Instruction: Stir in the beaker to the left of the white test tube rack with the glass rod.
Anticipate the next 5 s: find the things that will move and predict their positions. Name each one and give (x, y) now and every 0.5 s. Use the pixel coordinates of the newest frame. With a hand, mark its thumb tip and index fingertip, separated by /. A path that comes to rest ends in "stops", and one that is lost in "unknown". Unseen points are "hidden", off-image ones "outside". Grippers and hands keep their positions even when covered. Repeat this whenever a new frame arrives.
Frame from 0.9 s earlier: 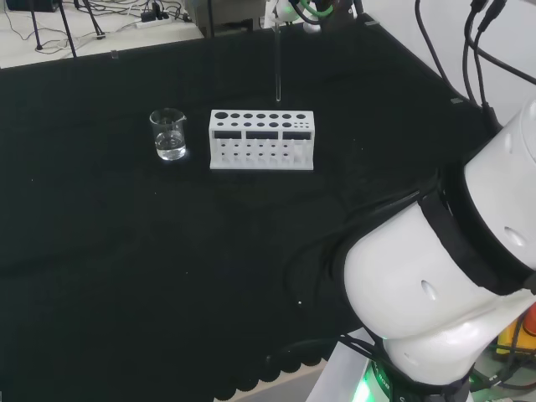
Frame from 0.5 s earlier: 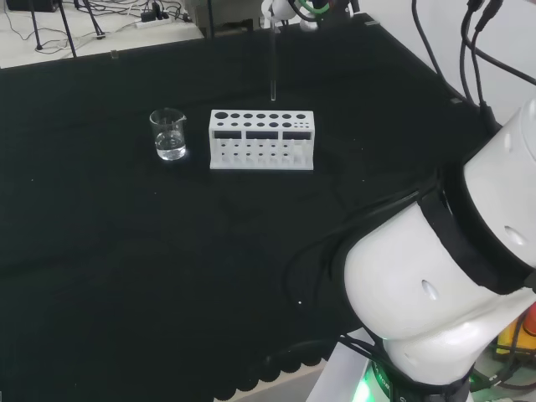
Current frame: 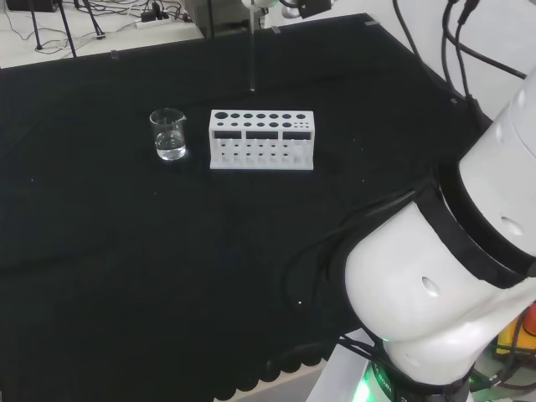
glass stirring rod: (252, 41) (216, 35) (191, 40) (172, 53) (162, 72) (162, 89) (170, 95) (172, 97) (159, 98) (162, 98) (166, 99)
five-fingered robot hand: (254, 2)/(247, 0) outside outside (164, 17)/(158, 13) (162, 31)/(155, 27) (162, 50)/(155, 45) (170, 57)/(163, 52) (171, 58)/(164, 54) (156, 59)/(149, 55) (160, 59)/(153, 55) (166, 60)/(159, 56)

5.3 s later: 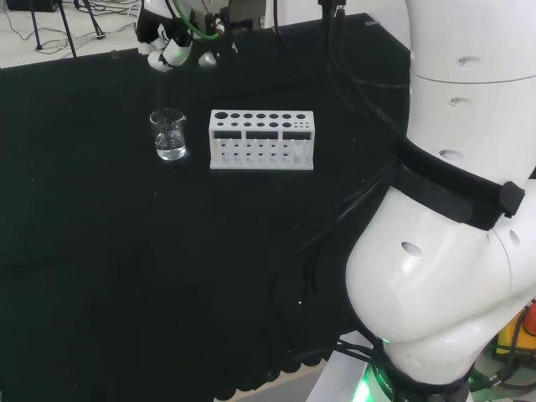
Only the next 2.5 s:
glass stirring rod: (160, 101) (155, 99) (162, 97) (166, 99) (169, 96) (173, 93)
five-fingered robot hand: (159, 63)/(152, 59) (152, 60)/(145, 57) (161, 57)/(154, 54) (166, 60)/(160, 56) (169, 57)/(162, 53) (171, 54)/(165, 50)

